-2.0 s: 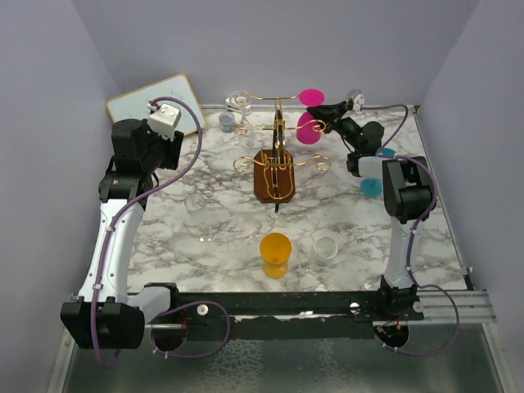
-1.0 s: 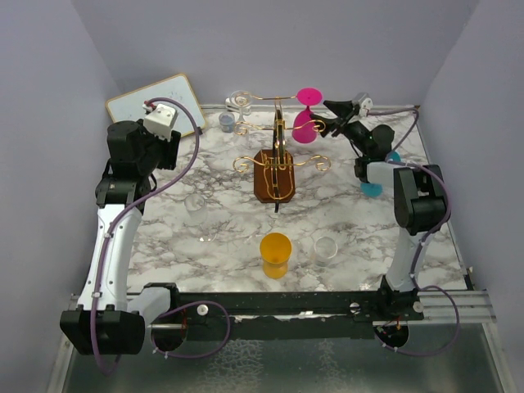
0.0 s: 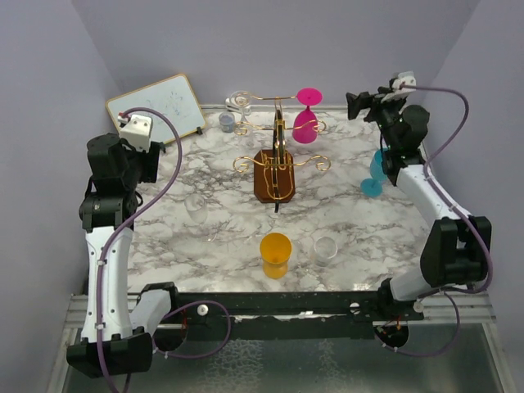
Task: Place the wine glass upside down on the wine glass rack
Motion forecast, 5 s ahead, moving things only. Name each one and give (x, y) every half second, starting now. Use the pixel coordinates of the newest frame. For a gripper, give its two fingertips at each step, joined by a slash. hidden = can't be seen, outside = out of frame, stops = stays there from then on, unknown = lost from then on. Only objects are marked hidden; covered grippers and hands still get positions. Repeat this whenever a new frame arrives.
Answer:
clear champagne flute: (199, 215) (199, 215) (199, 215) (199, 215) (202, 214) (172, 154) (166, 106) (160, 97) (171, 97) (181, 100) (183, 99)
robot's left gripper: (127, 155)/(151, 159) (147, 163)/(168, 171) (170, 174)/(182, 181) (186, 193)/(195, 200) (194, 197)/(194, 198) (160, 146)/(161, 147) (154, 117)/(155, 118) (140, 120)/(141, 120) (148, 124)/(149, 124) (161, 126)/(162, 126) (161, 124)/(162, 124)
robot's right gripper: (349, 93)/(380, 87) (367, 119)/(395, 127) (354, 144)/(379, 154) (350, 144)/(375, 149) (354, 140)/(380, 142) (368, 109)/(395, 112) (295, 96)/(305, 93) (220, 99)/(224, 97) (204, 75)/(200, 71) (189, 77)/(185, 75) (185, 79)/(183, 79)

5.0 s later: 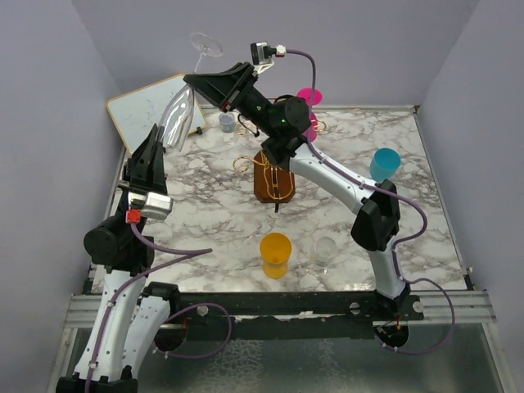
clear champagne flute: (183, 99) (186, 100) (187, 98) (196, 96) (203, 94) (218, 91) (225, 94) (233, 98) (232, 107) (232, 114) (230, 117)
robot's left gripper: (161, 124)/(162, 124) (163, 124)/(164, 124) (166, 125)/(167, 125) (172, 122)/(186, 131) (173, 119)/(188, 130) (175, 124)/(190, 135) (169, 97)/(186, 108) (209, 54)/(222, 64) (220, 62)/(230, 71) (221, 64)/(231, 73) (226, 66)/(237, 76)
robot's right gripper: (185, 79)/(183, 79) (188, 83)/(186, 83) (190, 80)/(188, 81) (201, 71)/(199, 71) (210, 71)/(209, 71) (225, 64)/(225, 64) (229, 69)/(229, 69) (238, 74)/(238, 73) (235, 84)/(235, 83) (232, 91)/(233, 90) (230, 94)/(231, 93)

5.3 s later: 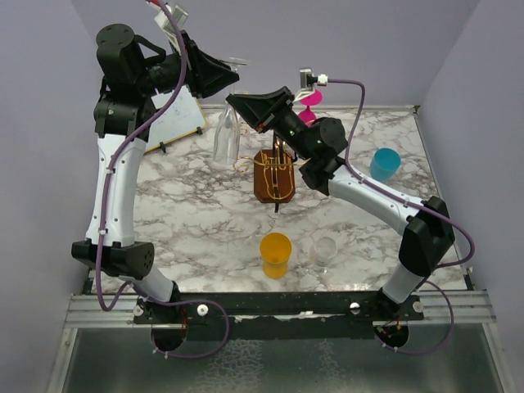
clear champagne flute: (229, 120) (226, 118) (224, 114) (224, 113) (224, 114) (225, 115) (243, 109) (310, 98) (357, 120) (335, 161) (321, 161)
robot's left gripper: (233, 69)/(237, 74) (238, 74)/(241, 78) (241, 78)/(242, 79) (241, 78)/(241, 78) (241, 78)/(241, 79) (241, 79)/(242, 80) (230, 73)/(246, 90) (200, 86)/(228, 105) (159, 112)/(194, 123) (144, 132)/(179, 141) (150, 136)/(184, 145)
robot's right gripper: (228, 97)/(229, 96) (226, 95)/(226, 95) (224, 95)/(226, 94) (223, 94)/(225, 92) (220, 93)/(221, 91) (219, 93)/(220, 92) (238, 85)/(239, 84) (300, 74)/(302, 73) (360, 102)/(362, 102) (333, 140)/(335, 140) (313, 147)/(315, 146)

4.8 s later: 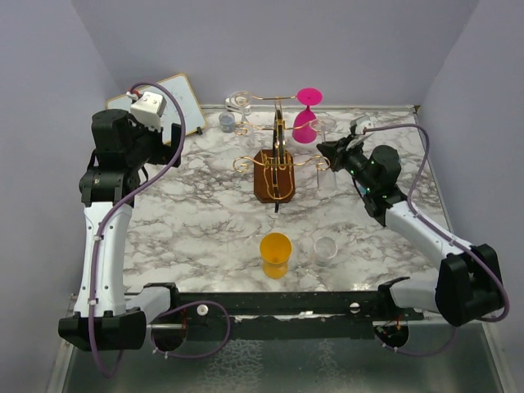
clear champagne flute: (325, 161) (315, 160) (312, 151) (319, 150) (319, 153) (317, 153) (314, 152) stops
robot's left gripper: (149, 135)/(182, 144) (152, 136)/(185, 145) (154, 136)/(186, 145) (155, 136)/(187, 146) (156, 138)/(188, 148) (157, 138)/(188, 148) (157, 139)/(189, 149) (157, 140)/(189, 149) (159, 140)/(190, 149) (165, 141)/(196, 151) (182, 138)/(210, 151)
robot's right gripper: (320, 143)/(322, 142) (307, 145)/(309, 144) (309, 136)/(311, 136) (319, 136)/(321, 136) (316, 141)/(318, 141) (308, 146)/(315, 142) (308, 148)/(318, 143) (323, 149)/(342, 145) (347, 143)/(374, 143) (390, 145)/(401, 149) (397, 170)/(405, 174)

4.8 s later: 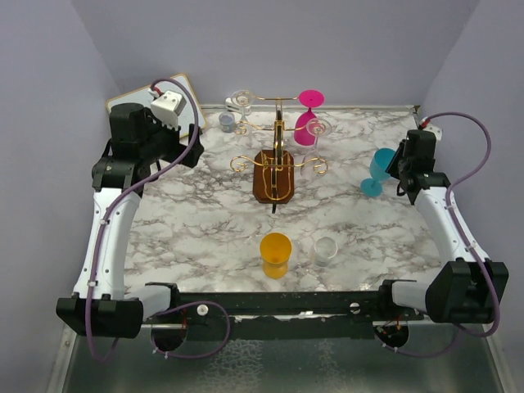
blue wine glass: (381, 170) (389, 149) (398, 128) (382, 105) (349, 89) (324, 92) (300, 95) (284, 94) (279, 93) (275, 93) (271, 95)
robot's left gripper: (174, 137)/(204, 148) (183, 139)/(211, 152) (174, 122)/(205, 135) (184, 106)/(214, 111) (213, 99)/(230, 97) (218, 94)/(231, 88) (239, 104)/(246, 92) (259, 94)/(265, 82) (266, 83)/(269, 77) stops
robot's right gripper: (394, 165)/(402, 169) (396, 169)/(399, 170) (412, 144)/(413, 145) (418, 84)/(419, 85) (379, 85)/(381, 85) (337, 108)/(339, 107) (323, 108)/(325, 107) (307, 107)/(309, 106) (296, 110)/(298, 109) (290, 114)/(292, 113) (285, 122)/(286, 121)

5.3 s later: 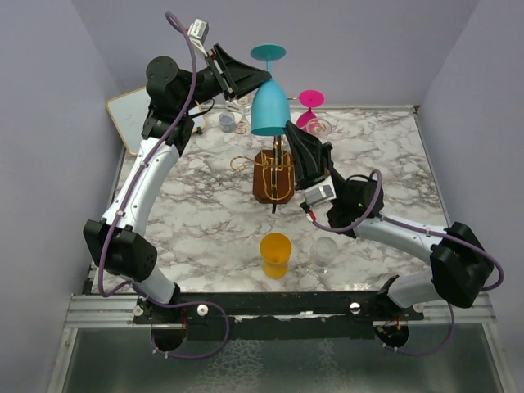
blue wine glass: (269, 96) (266, 97) (265, 104) (265, 111) (264, 121) (244, 124) (212, 119) (207, 150) (218, 153) (228, 157) (234, 159)
robot's left gripper: (268, 76)/(269, 73) (269, 75)/(269, 73) (270, 81)/(271, 80) (271, 89)/(272, 89) (269, 98)/(269, 99) (263, 98)/(263, 99) (222, 97)/(223, 98) (216, 135)/(216, 135) (229, 147)/(229, 148) (236, 147)/(236, 148) (242, 145)/(242, 146)
robot's right gripper: (284, 125)/(285, 124) (280, 131)/(282, 129) (275, 139)/(277, 138) (275, 146)/(277, 145) (266, 160)/(281, 144) (270, 175)/(298, 144) (286, 193)/(310, 158) (285, 201)/(305, 166) (285, 197)/(307, 162) stops

